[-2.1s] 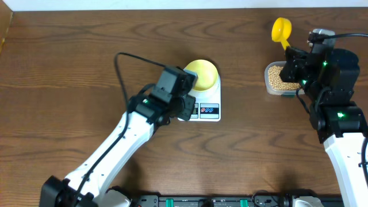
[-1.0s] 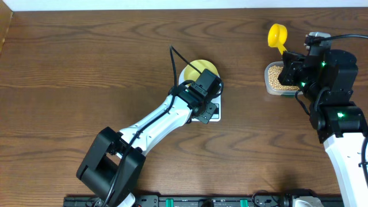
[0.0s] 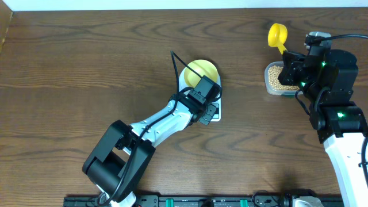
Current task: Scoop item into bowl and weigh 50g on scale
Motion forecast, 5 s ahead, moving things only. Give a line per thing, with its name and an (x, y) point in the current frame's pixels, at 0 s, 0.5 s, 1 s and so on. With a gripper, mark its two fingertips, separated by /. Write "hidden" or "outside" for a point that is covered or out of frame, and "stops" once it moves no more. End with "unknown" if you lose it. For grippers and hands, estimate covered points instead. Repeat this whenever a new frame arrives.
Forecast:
yellow measuring scoop: (278, 37) (278, 39) (278, 40) (277, 41) (277, 42) (277, 43) (277, 43) (276, 48) (274, 53) stops
robot's left gripper: (204, 109)/(205, 109) (203, 108)/(204, 109) (203, 109)/(204, 110) (203, 109)/(203, 110) (203, 110)/(203, 110) (202, 110)/(203, 110) (197, 94)/(215, 105) (150, 88)/(179, 98) (148, 92)/(177, 102) stops
robot's right gripper: (284, 54)/(284, 54) (284, 55)/(284, 55) (284, 56)/(284, 56) (284, 56)/(284, 56) (283, 58)/(283, 58) (283, 58)/(283, 58) (283, 58)/(283, 58) (282, 64)/(282, 64) (281, 67)/(281, 67) stops

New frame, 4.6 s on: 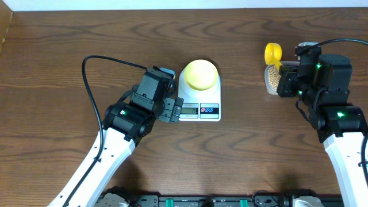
yellow measuring scoop: (274, 55) (274, 54) (275, 51) (275, 52) (273, 56) (272, 56) (272, 56) (267, 59) (262, 63) (265, 61) (297, 61)
robot's left gripper: (148, 93)/(177, 103) (148, 93)/(177, 103) (153, 94)/(181, 104) (171, 94)/(196, 110) (172, 87)/(197, 103) stops
robot's right gripper: (281, 69)/(281, 69) (281, 69)/(281, 69) (282, 64)/(282, 64) (281, 65)/(281, 65) (281, 69)/(281, 69) (279, 69)/(279, 69) (279, 69)/(279, 69) (278, 71)/(278, 71) (271, 75)/(271, 75) (274, 73)/(274, 73) (295, 71)/(295, 71)

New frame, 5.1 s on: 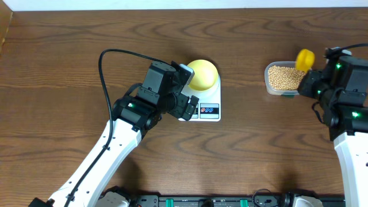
yellow measuring scoop: (305, 62) (305, 71) (300, 74) (294, 76) (289, 78) (287, 78) (287, 78) (287, 78) (288, 78) (287, 77) (294, 79)
robot's right gripper: (306, 73)/(306, 73) (308, 80)/(308, 80) (302, 85)/(302, 85) (295, 84)/(295, 84) (291, 85)/(291, 85) (294, 85)/(294, 85) (295, 86)/(295, 86) (295, 87)/(295, 87) (299, 86)/(299, 86) (297, 87)/(297, 87) (307, 88)/(307, 88)

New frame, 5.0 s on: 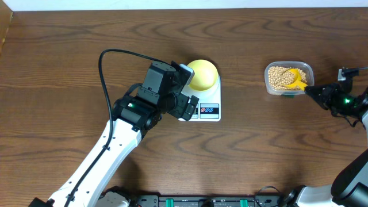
yellow measuring scoop: (294, 79) (300, 76) (293, 71) (286, 65) (261, 63) (237, 63) (219, 64) (213, 64) (208, 64) (211, 65) (212, 66)
robot's right gripper: (307, 88)/(307, 88) (316, 87)/(316, 87) (321, 83)/(321, 83) (307, 80)/(307, 80) (278, 77)/(278, 77) (257, 70)/(257, 70) (235, 69)/(235, 69) (228, 70)/(228, 70) (223, 72)/(223, 72) stops

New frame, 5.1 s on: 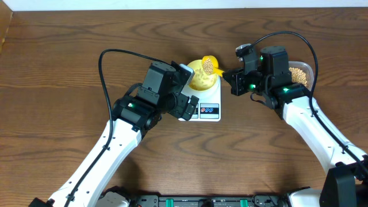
yellow measuring scoop: (212, 66) (210, 63) (210, 63) (210, 63) (207, 65) stops

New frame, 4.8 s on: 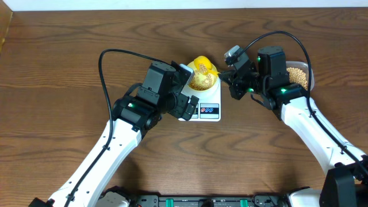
yellow measuring scoop: (204, 66) (205, 65) (205, 64) (206, 64) (206, 64) (205, 63) (204, 62) (203, 60) (240, 64) (280, 68) (298, 72)
robot's right gripper: (220, 75)/(220, 75) (221, 75)/(221, 75) (221, 75)/(221, 75) (221, 75)/(221, 75) (221, 74)/(221, 74) (223, 73)/(223, 73) (219, 74)/(219, 74) (219, 71)/(219, 71) (245, 57)/(245, 57) (295, 77)/(295, 77) (301, 85)/(301, 85)

